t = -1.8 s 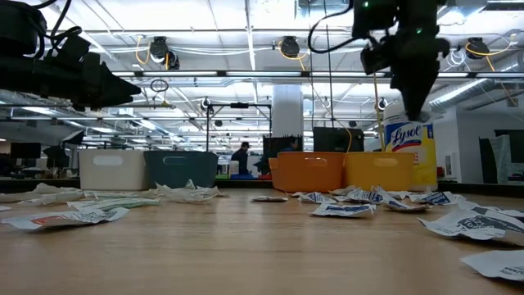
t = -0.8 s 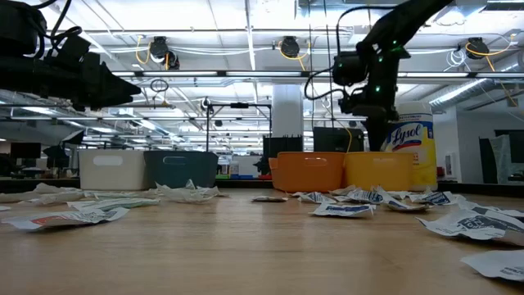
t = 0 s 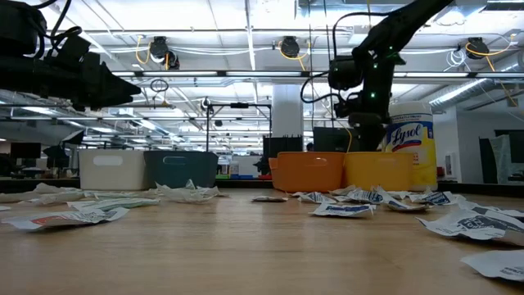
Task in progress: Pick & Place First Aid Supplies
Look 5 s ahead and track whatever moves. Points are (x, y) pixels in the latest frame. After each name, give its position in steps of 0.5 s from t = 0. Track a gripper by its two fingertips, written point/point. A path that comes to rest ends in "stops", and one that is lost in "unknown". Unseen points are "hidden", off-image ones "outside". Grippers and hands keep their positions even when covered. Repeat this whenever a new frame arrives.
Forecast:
robot's right gripper: (366, 154)/(368, 152) (381, 129)/(382, 129) (400, 113)/(402, 115) (454, 89)/(449, 95) outside outside outside outside outside outside (440, 126)/(440, 126)

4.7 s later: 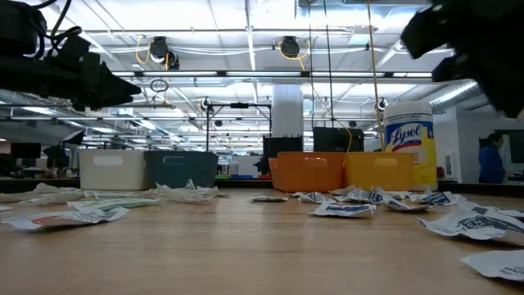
flat white first aid packet: (515, 119) (418, 135) (401, 145) (378, 149) hidden hidden hidden hidden hidden hidden hidden
robot's right gripper: (502, 113)/(502, 113) (417, 133)/(417, 133) (395, 142)/(395, 142) (371, 144)/(371, 144) (363, 151)/(364, 151) (362, 145)/(366, 143) (371, 127)/(374, 127) (379, 108)/(375, 113) (462, 71)/(436, 86) outside/(522, 62) outside

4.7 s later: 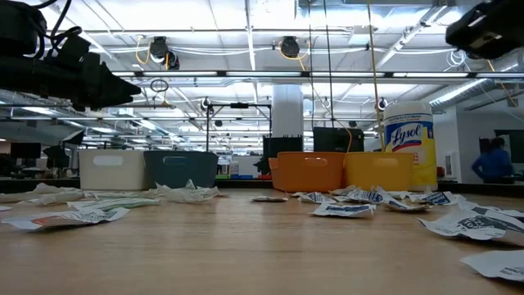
flat white first aid packet: hidden hidden hidden hidden hidden (486, 89) (441, 105) (368, 132) (379, 141) (376, 152) hidden
robot's right gripper: outside outside outside outside outside (518, 77)/(518, 77) (419, 105)/(419, 105) (362, 130)/(362, 130) (374, 137)/(374, 137) (368, 148)/(368, 148) (367, 155)/(367, 155)

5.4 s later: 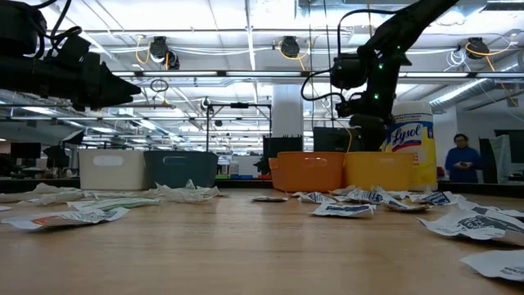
white packet with blue print: (494, 211) (494, 211) (494, 211) (494, 211) (494, 211) (494, 211) (494, 211) (496, 211) (489, 189) (454, 146) (407, 118)
robot's right gripper: (365, 156)/(368, 154) (360, 129)/(363, 128) (358, 115)/(358, 116) (399, 88)/(392, 93) (464, 57)/(446, 68) (486, 70)/(457, 84) (521, 171)/(477, 171) outside/(494, 208) (505, 203)/(501, 202) (446, 134)/(445, 134) (405, 114)/(405, 115)

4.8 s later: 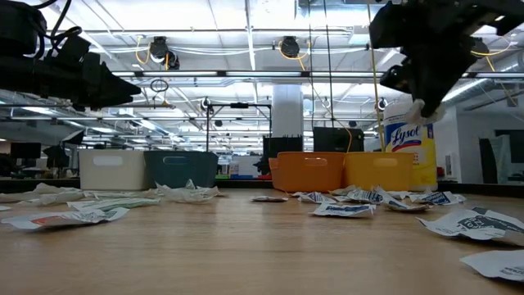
white packet with blue print: (423, 114) (390, 124) (372, 134) (364, 140) hidden hidden hidden hidden hidden hidden hidden
robot's right gripper: (418, 112)/(418, 112) (378, 125)/(378, 125) (360, 122)/(360, 122) (360, 153)/(360, 153) (368, 158)/(369, 157) (363, 142)/(367, 139) (358, 129)/(363, 127) (358, 123)/(360, 122) (371, 86)/(362, 90) (441, 80)/(414, 91) (498, 175)/(453, 177)

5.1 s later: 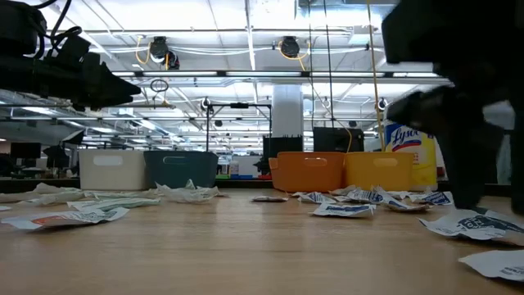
white packet with dark green print: (478, 225) (484, 217) (492, 211) (427, 179) (362, 148) (314, 127) (343, 135) (360, 152) hidden hidden hidden
robot's right gripper: (520, 205)/(468, 202) (521, 229)/(484, 223) (496, 213)/(495, 213) (375, 90)/(375, 90) (318, 98)/(318, 98) (324, 125)/(324, 125) (352, 128)/(352, 128) (373, 145)/(373, 145) (379, 154)/(380, 151) (374, 144)/(377, 137) (363, 134)/(366, 130)

